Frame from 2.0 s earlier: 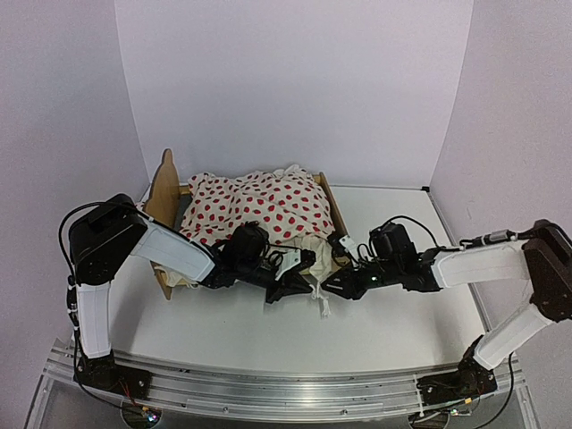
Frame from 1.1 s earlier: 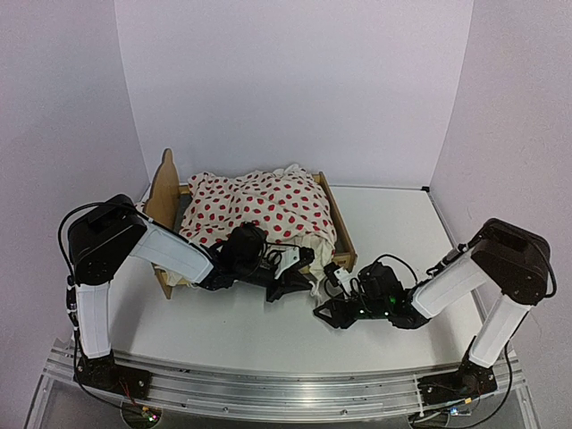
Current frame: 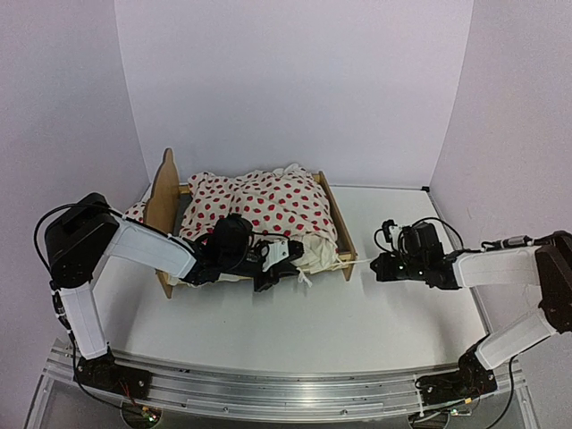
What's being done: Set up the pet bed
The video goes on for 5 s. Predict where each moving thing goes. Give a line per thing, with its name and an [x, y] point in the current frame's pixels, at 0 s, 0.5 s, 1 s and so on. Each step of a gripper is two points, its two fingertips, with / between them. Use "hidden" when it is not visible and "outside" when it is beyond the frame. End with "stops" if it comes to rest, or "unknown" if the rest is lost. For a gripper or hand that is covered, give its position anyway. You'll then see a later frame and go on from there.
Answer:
large red-dotted cushion with frill and ties: [256, 223] [258, 223] [258, 223] [258, 223] [258, 223] [258, 223] [259, 221] [263, 219] [265, 218] stops
robot's left gripper: [297, 271]/[297, 271] [296, 278]/[296, 278] [292, 286]/[292, 286] [297, 301]/[293, 322] [287, 288]/[284, 312] [216, 238]/[225, 273] [185, 256]/[189, 273] [185, 248]/[185, 248] [190, 234]/[190, 234] [195, 234]/[195, 234] [208, 234]/[208, 235]
robot's right gripper: [373, 264]/[374, 264] [364, 237]/[364, 237] [368, 235]/[368, 235] [367, 258]/[367, 258] [378, 304]/[391, 307] [350, 257]/[368, 259] [323, 252]/[326, 254] [347, 237]/[347, 237] [354, 233]/[357, 233] [334, 206]/[346, 205] [208, 264]/[215, 258]

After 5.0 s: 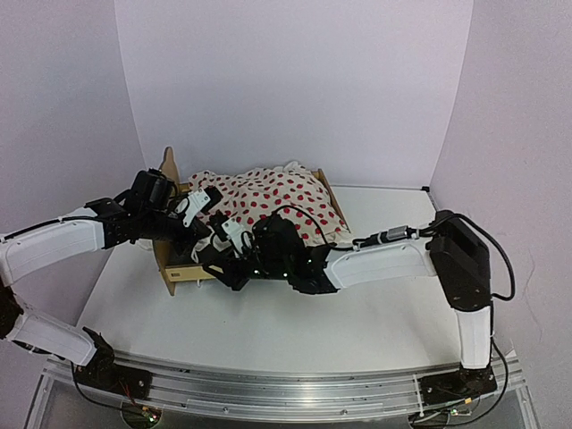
robot's left gripper: [209, 233]/[209, 233] [214, 227]/[215, 227] [216, 228]/[216, 228] [216, 228]/[216, 228] [207, 222]/[217, 233] [189, 218]/[201, 244] [198, 263]/[204, 276] [206, 255]/[212, 262] [208, 256]/[208, 256] [211, 257]/[211, 257] [204, 279]/[205, 280]
robot's right gripper: [205, 265]/[212, 260] [200, 255]/[206, 252] [204, 251]/[210, 249] [201, 252]/[207, 250] [205, 253]/[205, 253] [207, 252]/[207, 252] [213, 251]/[213, 251] [212, 247]/[212, 247] [214, 241]/[214, 241] [218, 251]/[218, 251] [221, 255]/[222, 256]

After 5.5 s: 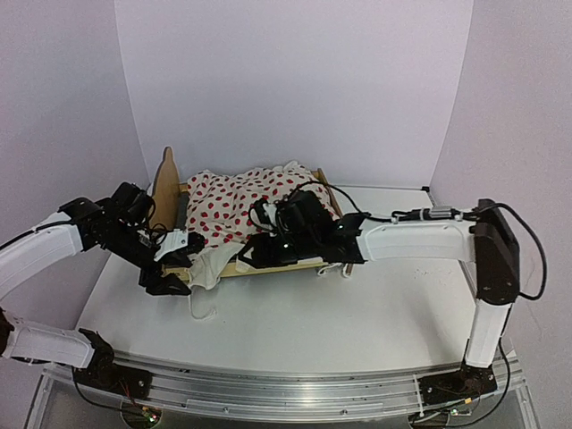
wooden pet bed frame: [250, 225] [250, 225] [250, 225] [249, 226] [249, 226] [248, 226] [248, 226] [255, 216] [258, 214] [259, 214] [260, 221]
large red-dotted cushion with frill and ties: [263, 220] [262, 221] [262, 222] [261, 223] [261, 223] [259, 223] [256, 223] [268, 210] [272, 207] [274, 207] [272, 212]
robot's left gripper: [190, 266]/[190, 292] [200, 246]/[207, 273] [195, 256]/[195, 256] [184, 255]/[184, 256] [189, 250]/[190, 276] [203, 256]/[207, 281] [205, 269]/[206, 278] [220, 258]/[221, 260] [228, 255]/[229, 257] [227, 259]/[228, 261] [231, 263]/[233, 267]
robot's right gripper: [240, 256]/[253, 256] [342, 226]/[365, 228] [356, 245]/[357, 245] [353, 240]/[354, 240] [356, 231]/[368, 233] [323, 261]/[336, 258] [281, 289]/[291, 281] [233, 310]/[242, 297] [219, 277]/[234, 266] [232, 280]/[233, 280] [234, 285]/[234, 284]

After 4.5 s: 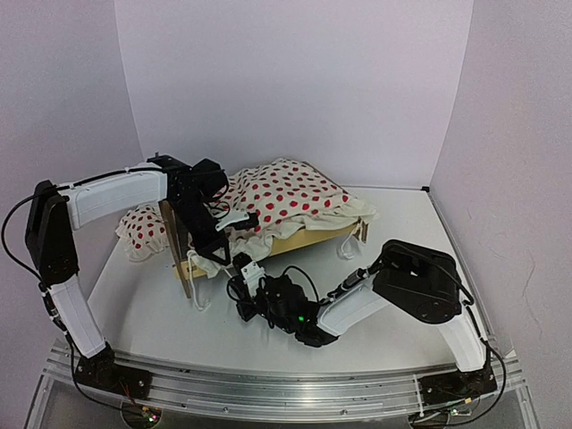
robot's left gripper: [227, 260]/[228, 262] [231, 262]/[233, 267] [232, 236]/[239, 255] [223, 248]/[221, 266] [203, 306]/[189, 331] [203, 312]/[197, 323] [239, 270]/[239, 270] [256, 277]/[256, 280] [243, 269]/[243, 269] [240, 281]/[240, 281] [236, 274]/[242, 289]
robot's right gripper: [232, 281]/[233, 281] [233, 286]/[234, 285] [243, 308]/[243, 308] [243, 326]/[244, 326] [239, 325]/[239, 325] [237, 324]/[238, 324] [245, 326]/[246, 326] [244, 331]/[245, 331] [237, 333]/[237, 333] [229, 327]/[229, 327] [228, 334]/[228, 334]

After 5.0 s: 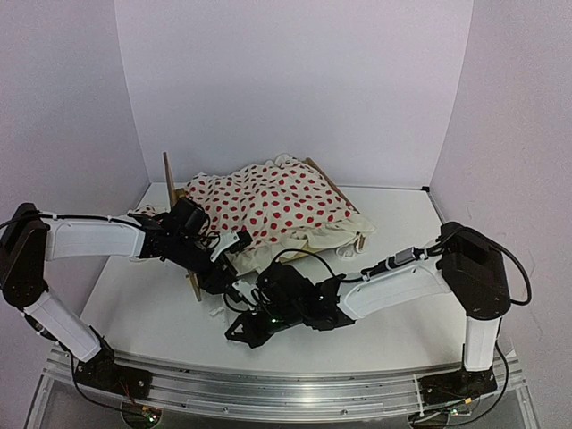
wooden pet bed frame: [261, 223] [259, 223] [259, 223] [259, 223] [254, 218] [249, 214] [244, 210] [235, 208] [231, 207] stops
large red-dotted cushion with frill and ties: [271, 214] [270, 214] [270, 214] [270, 214] [265, 211] [260, 208] [255, 206] [249, 206] [245, 206] stops
robot's left gripper: [236, 275]/[242, 290] [220, 258]/[222, 277] [215, 292]/[212, 318] [204, 264]/[212, 275] [207, 293]/[220, 296] [192, 280]/[205, 274] [185, 275]/[198, 268] [174, 276]/[185, 270] [172, 265]/[182, 259] [169, 274]/[177, 269] [167, 264]/[175, 260]
robot's right gripper: [228, 334]/[229, 334] [225, 332]/[226, 331] [223, 310]/[223, 309] [223, 301]/[223, 300] [226, 299]/[227, 299] [216, 296]/[217, 296] [210, 297]/[210, 296] [205, 296]/[206, 296] [198, 298]/[199, 298] [196, 298]/[196, 298] [193, 297]/[194, 296]

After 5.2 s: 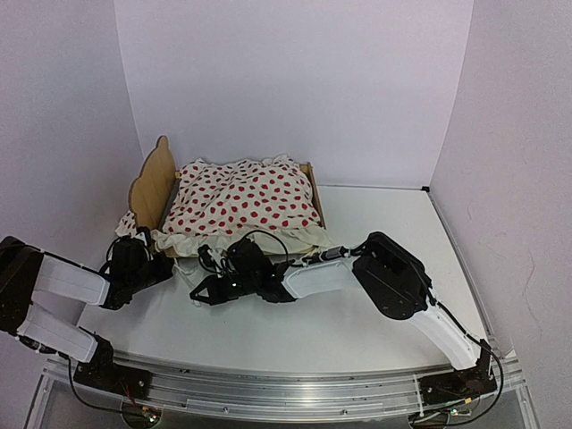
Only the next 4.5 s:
robot's left gripper: [169, 261]/[171, 261] [170, 266]/[170, 266] [174, 272]/[174, 272] [177, 270]/[177, 270] [175, 272]/[175, 272] [177, 272]/[177, 272] [177, 271]/[177, 271] [176, 274]/[176, 274] [169, 267]/[181, 263] [145, 201]/[170, 201]
robot's right gripper: [193, 297]/[193, 297] [197, 302]/[197, 302] [186, 285]/[186, 285] [187, 269]/[187, 269] [184, 261]/[185, 261] [181, 261]/[181, 261] [180, 265]/[180, 266] [181, 270]/[181, 271] stops

